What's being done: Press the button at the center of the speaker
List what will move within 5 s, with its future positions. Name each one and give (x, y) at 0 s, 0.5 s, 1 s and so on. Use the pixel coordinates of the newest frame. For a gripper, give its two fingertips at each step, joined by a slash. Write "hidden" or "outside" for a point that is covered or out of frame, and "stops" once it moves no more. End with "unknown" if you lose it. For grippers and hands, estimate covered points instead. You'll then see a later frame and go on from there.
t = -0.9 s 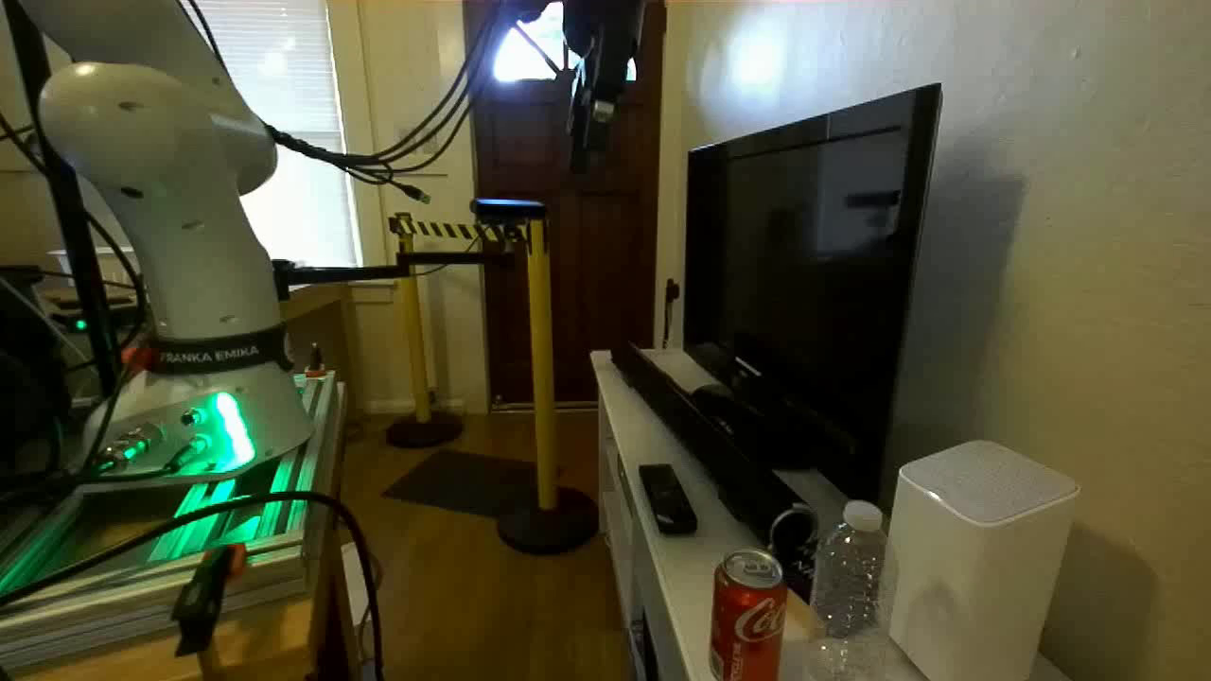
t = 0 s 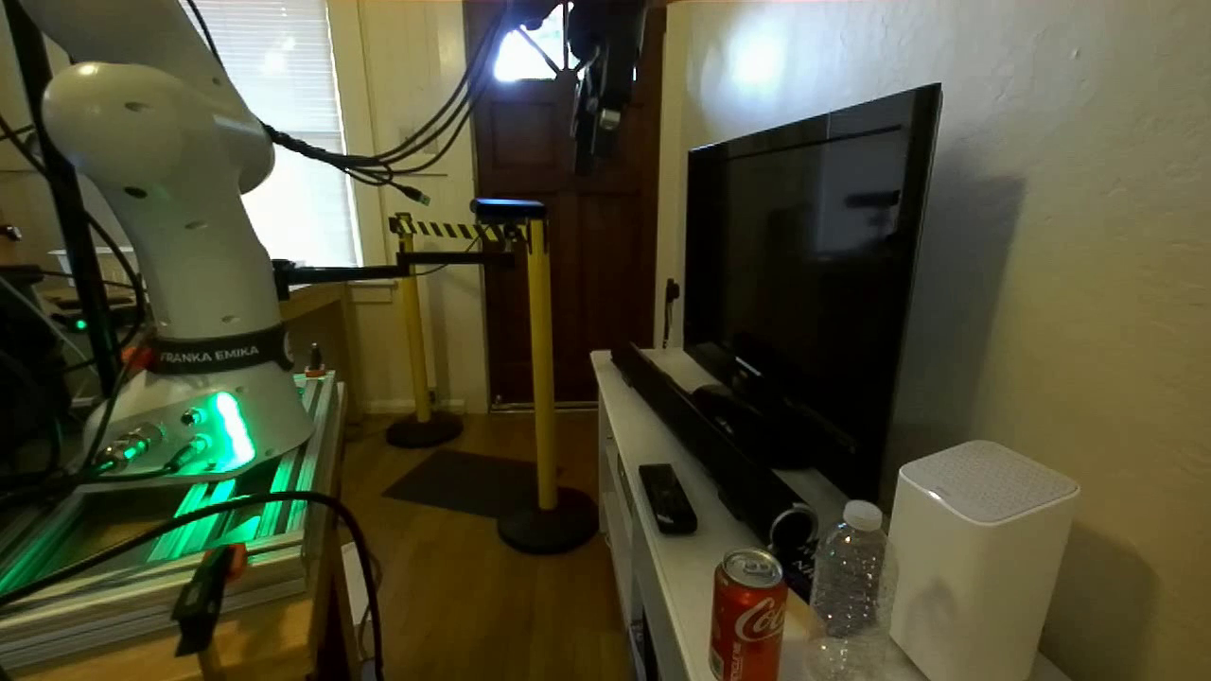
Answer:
gripper: (605, 155)/(586, 175) (614, 205)/(594, 199) (631, 236)/(613, 224) (633, 242)/(614, 230) (631, 291)/(618, 279) (668, 313)/(663, 309) (666, 314)/(666, 313) (670, 340)/(670, 340) (681, 365)/(680, 365) (692, 379)/(691, 379) (691, 386)/(690, 385)

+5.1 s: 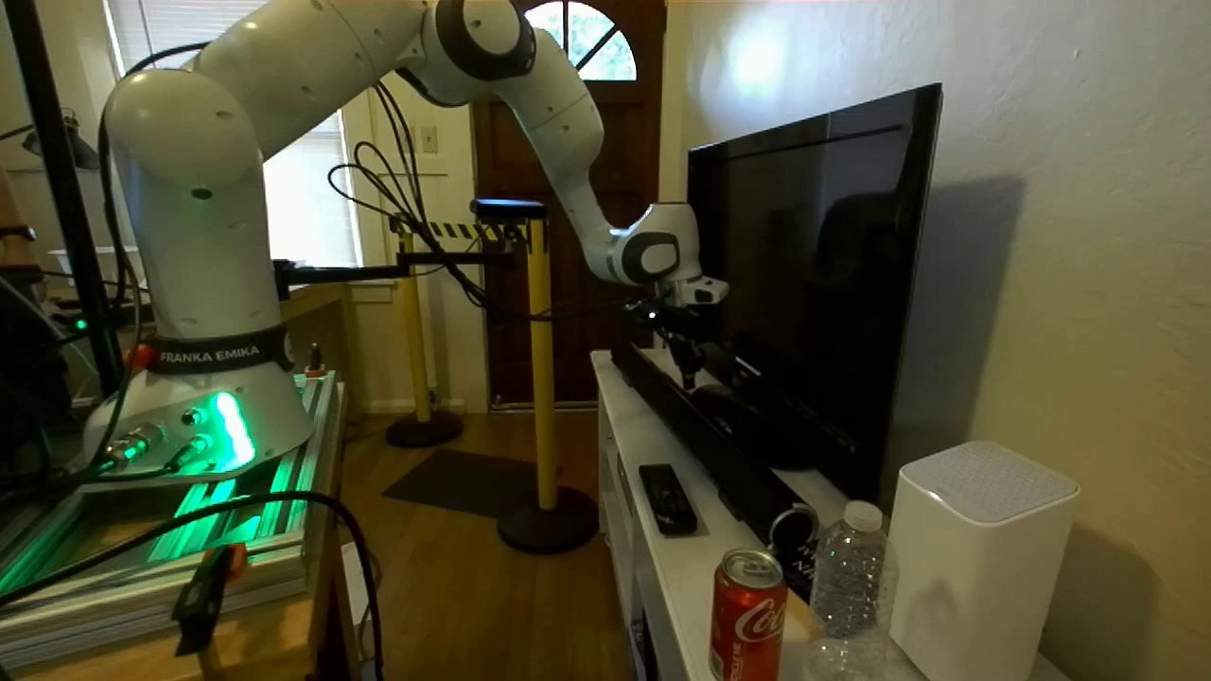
gripper: (690, 387)/(690, 386) (690, 389)/(690, 389) (691, 390)/(691, 389) (693, 390)/(693, 390) (707, 380)/(707, 380) (698, 386)/(698, 386) (693, 391)/(693, 391) (692, 392)/(692, 392) (692, 392)/(692, 392) (709, 375)/(709, 375) (676, 328)/(676, 328)

